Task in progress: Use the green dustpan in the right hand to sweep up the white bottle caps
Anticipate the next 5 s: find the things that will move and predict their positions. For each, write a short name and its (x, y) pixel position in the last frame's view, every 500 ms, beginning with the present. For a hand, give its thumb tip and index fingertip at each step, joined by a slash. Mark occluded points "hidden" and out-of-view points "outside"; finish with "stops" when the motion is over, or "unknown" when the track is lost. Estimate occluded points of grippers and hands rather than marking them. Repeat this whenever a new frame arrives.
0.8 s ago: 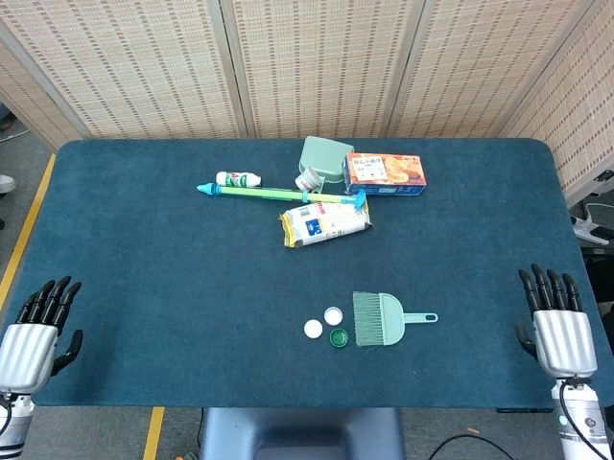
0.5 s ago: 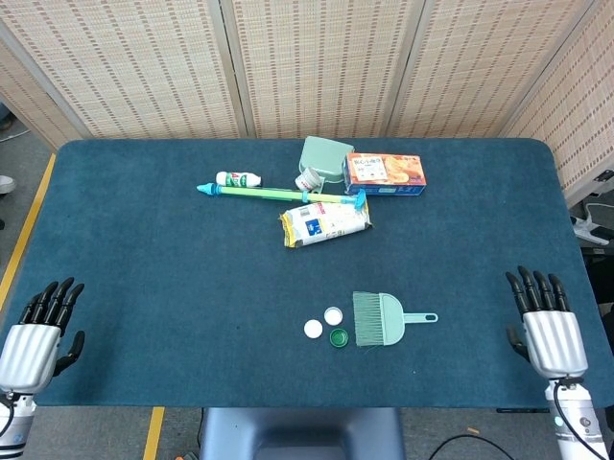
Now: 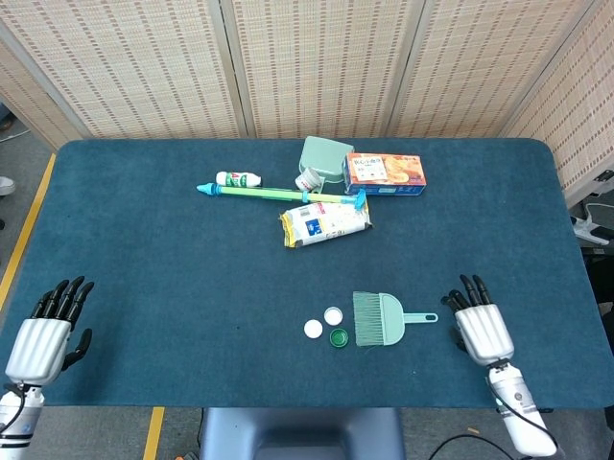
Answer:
mint green hand brush: (388, 318) (388, 318) (388, 319) (385, 319) (381, 315) (359, 313) (318, 319) (313, 318) (349, 303) (407, 288) (433, 281)
green bottle cap: (339, 337) (339, 337) (339, 337) (339, 337) (339, 337) hidden (339, 337) hidden hidden (376, 333) (376, 333)
right robot hand: (453, 330)/(443, 300) (418, 326)/(410, 301) (416, 324)/(408, 302) (414, 323)/(405, 302) (410, 320)/(401, 298) (386, 315)/(375, 296) (350, 320)/(336, 300) (343, 318)/(334, 298) (374, 305)/(369, 285) (431, 289)/(428, 269) (460, 280)/(454, 260)

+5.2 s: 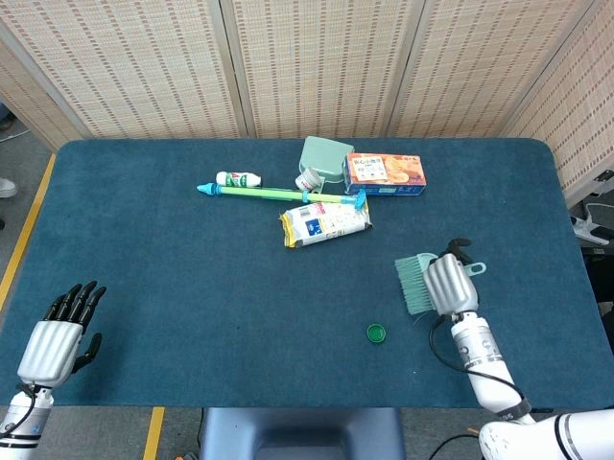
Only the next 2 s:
mint green hand brush: (433, 280) (380, 321) (408, 308) (456, 279) (425, 294)
right robot hand: (461, 279)/(453, 258) (416, 315)/(403, 294) (437, 305)/(430, 285) (485, 280)/(480, 261) (457, 295)/(447, 275)

